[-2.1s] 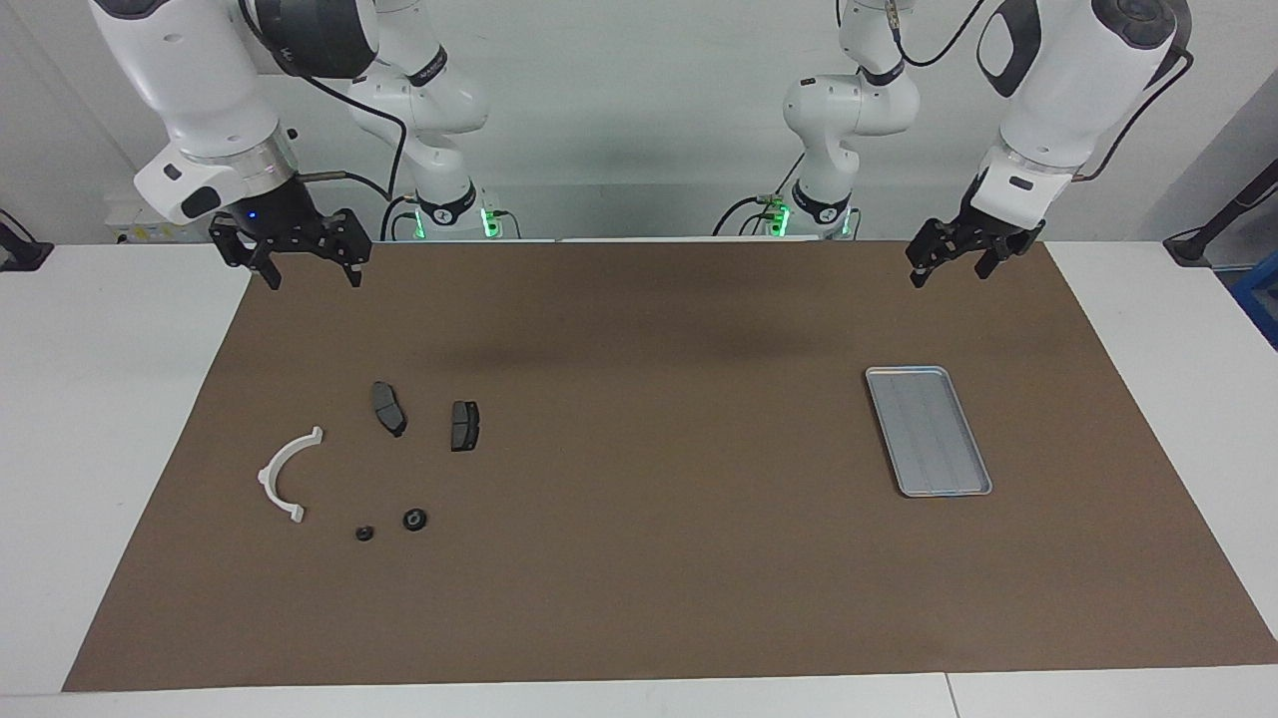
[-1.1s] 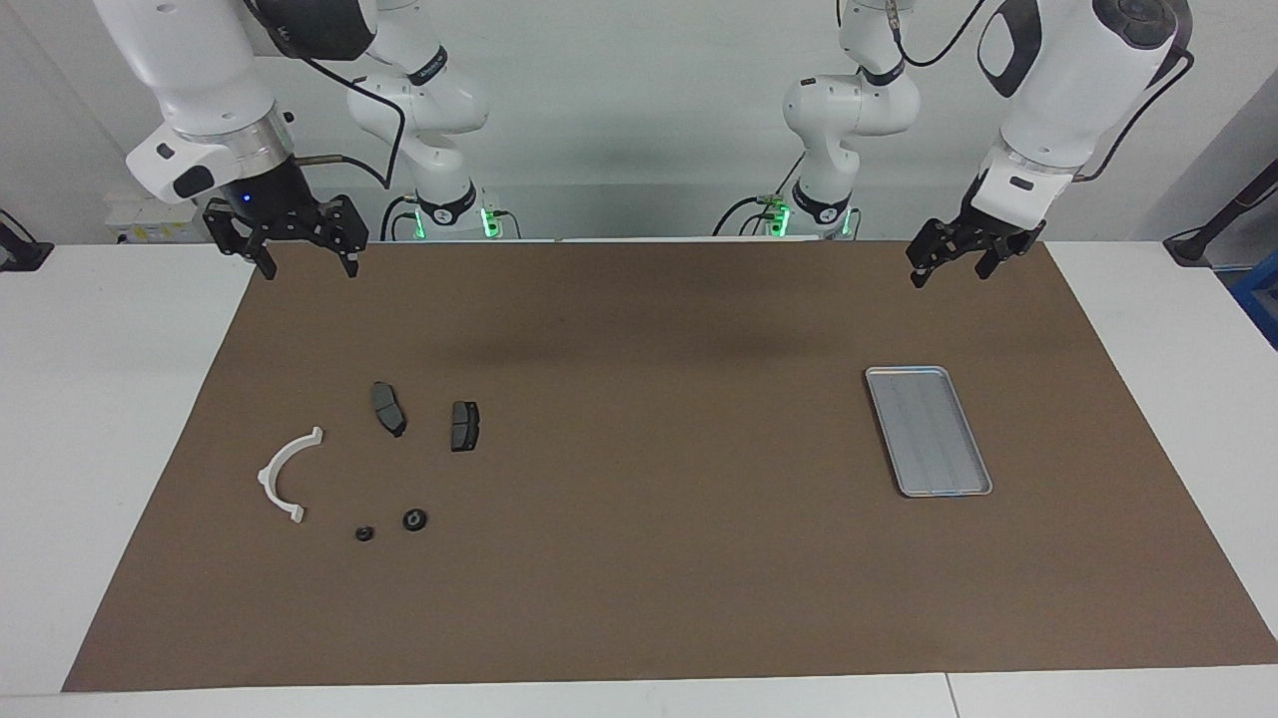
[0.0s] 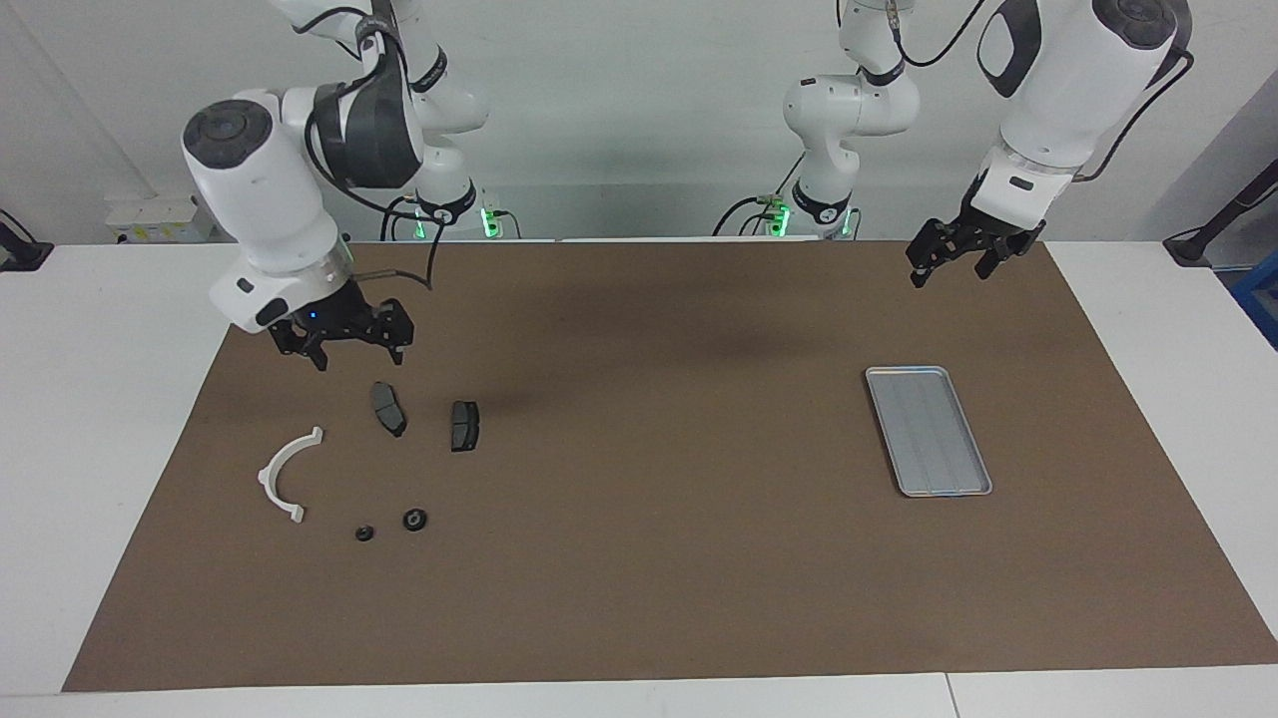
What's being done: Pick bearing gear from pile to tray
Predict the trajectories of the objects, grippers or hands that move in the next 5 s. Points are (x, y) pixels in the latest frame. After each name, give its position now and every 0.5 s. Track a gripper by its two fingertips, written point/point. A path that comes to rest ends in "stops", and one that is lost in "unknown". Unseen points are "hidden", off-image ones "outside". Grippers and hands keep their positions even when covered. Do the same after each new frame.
larger black bearing gear: (415, 519) (415, 519) (415, 519) (415, 519) (415, 519) (415, 519) (415, 519) (410, 512) (434, 462) (588, 365) (686, 399)
robot's right gripper: (326, 367)/(396, 362) (358, 446)/(421, 444) (374, 498)/(435, 497) (384, 520)/(445, 520) (386, 518)/(439, 523) (392, 519)/(438, 524) (397, 519)/(419, 521) (396, 517)/(418, 520) (394, 461)/(418, 463) (591, 347)/(614, 354) (699, 388)/(718, 397)

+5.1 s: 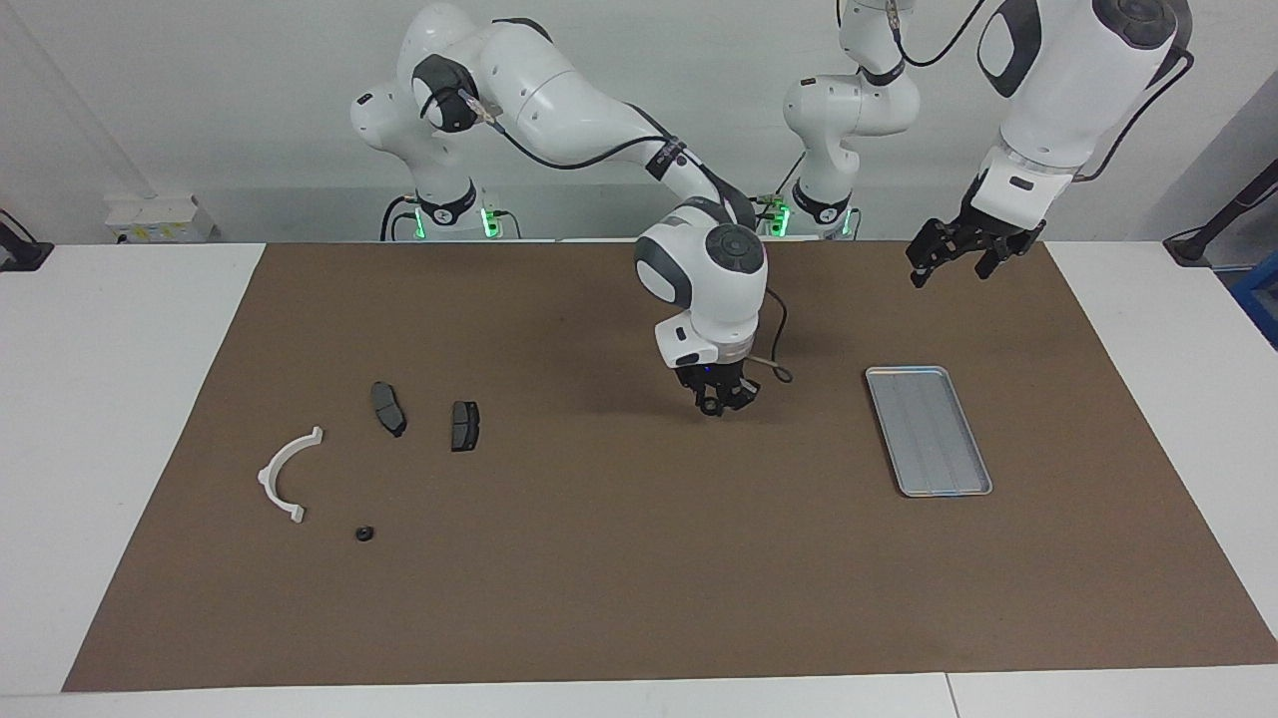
larger black bearing gear: (713, 409) (702, 423) (701, 423) (701, 423) hidden (701, 423) (701, 423) (701, 422) (732, 402) (822, 375) (913, 373)
robot's left gripper: (921, 283)/(980, 274) (921, 283)/(980, 274) (921, 283)/(980, 274) (851, 314)/(905, 300) (696, 428)/(746, 409) (686, 434)/(728, 415) (683, 430)/(712, 417) (690, 427)/(706, 419) (707, 413)/(723, 404) (822, 363)/(841, 356) (925, 367)/(944, 364)
robot's right gripper: (700, 406)/(719, 415) (694, 422)/(711, 431) (645, 408)/(692, 434) (412, 419)/(480, 430) (307, 477)/(369, 491) (317, 514)/(377, 526) (335, 524)/(391, 536) (344, 529)/(385, 538) (351, 532)/(377, 538) (357, 534)/(372, 537) (355, 523)/(369, 526)

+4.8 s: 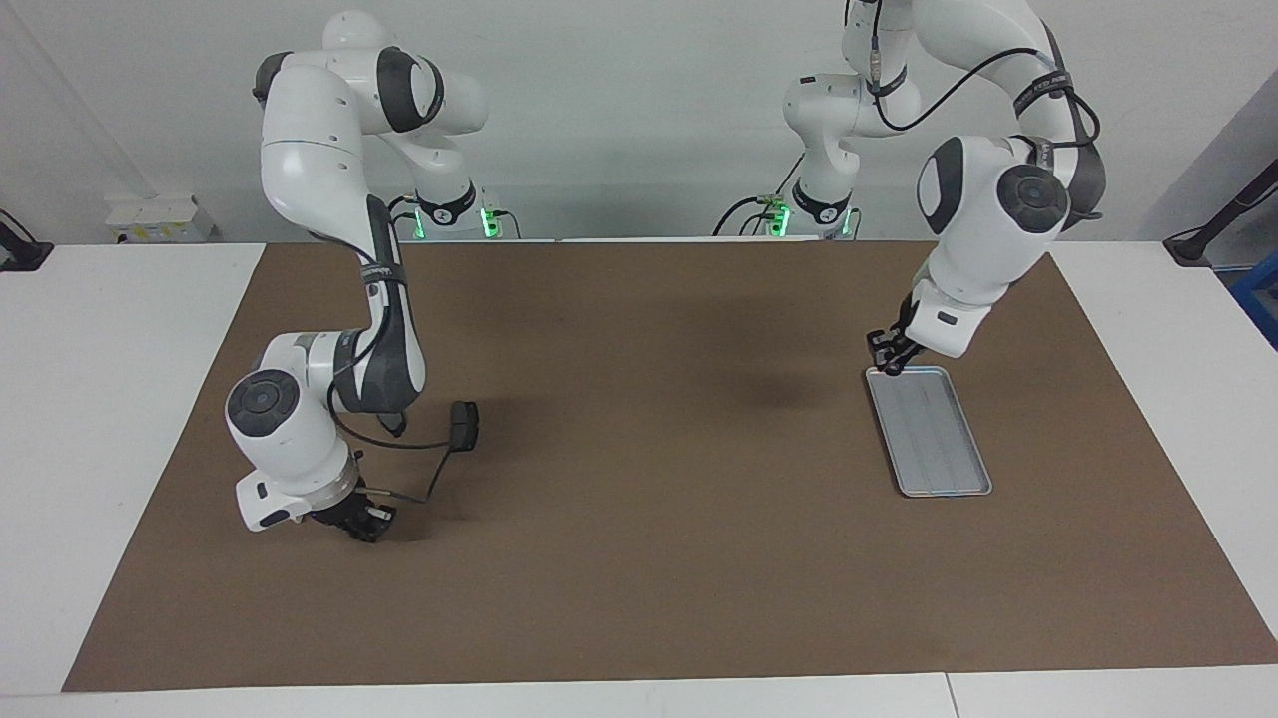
larger black bearing gear: (889, 367) (942, 381) (937, 397) (925, 417) stops
smaller black bearing gear: (367, 534) (369, 479) (528, 378) (648, 352) (683, 387) (689, 401) stops
robot's left gripper: (883, 367)/(902, 361) (946, 379)/(964, 376) (927, 397)/(945, 394) (918, 418)/(935, 415) (906, 422)/(940, 415) (889, 401)/(939, 393) (824, 404)/(872, 389) (711, 393)/(753, 370) (681, 410)/(713, 390) (676, 412)/(706, 394) (684, 406)/(697, 398)
robot's right gripper: (357, 533)/(371, 537) (352, 485)/(368, 488) (511, 357)/(527, 362) (646, 345)/(659, 352) (682, 384)/(693, 390) (685, 402)/(696, 408) (634, 395)/(675, 423) (500, 417)/(556, 441) (428, 436)/(490, 448) (347, 403)/(415, 401) (301, 289)/(374, 285)

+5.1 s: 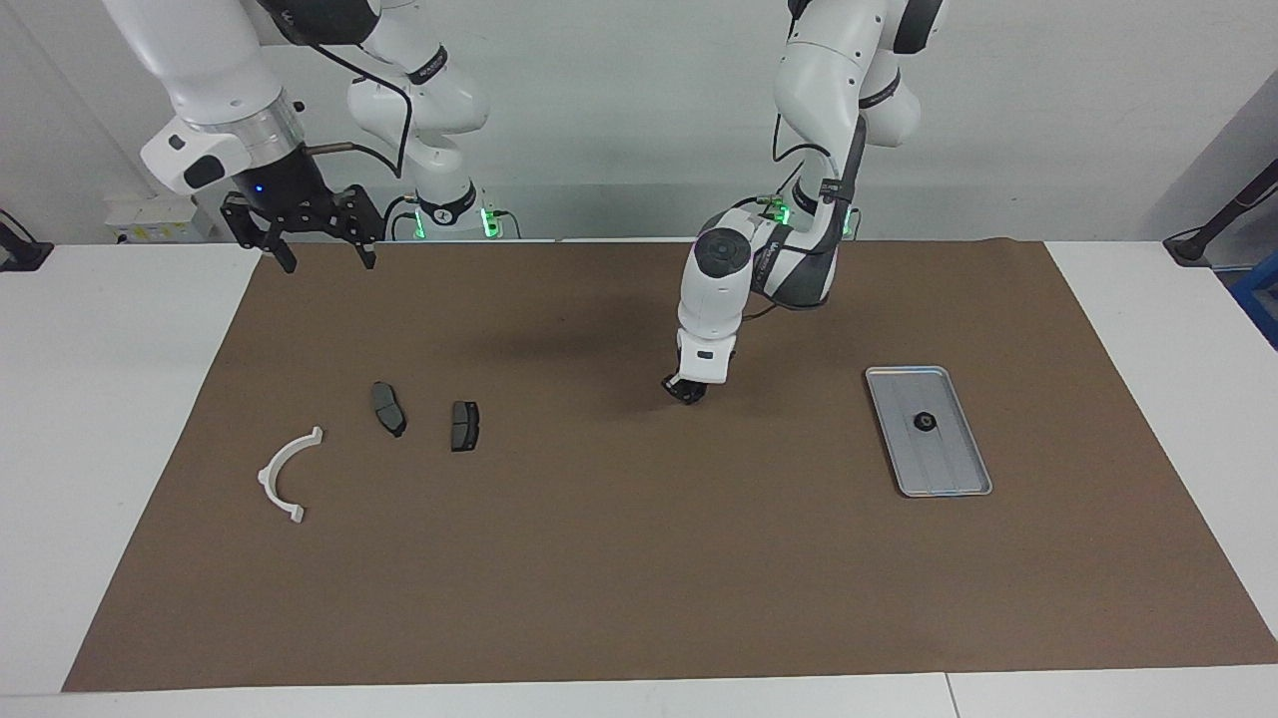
smaller black bearing gear: (687, 399) (779, 365) (898, 364) (932, 378) (920, 384) (913, 390) stops
robot's left gripper: (687, 402)/(696, 395) (778, 370)/(789, 364) (920, 363)/(932, 359) (929, 381)/(940, 377) (918, 387)/(928, 383) (910, 393)/(921, 389) (902, 397)/(929, 387) (929, 355)/(975, 338) (949, 308)/(1000, 293) (949, 302)/(1001, 287) (977, 278)/(1033, 263)

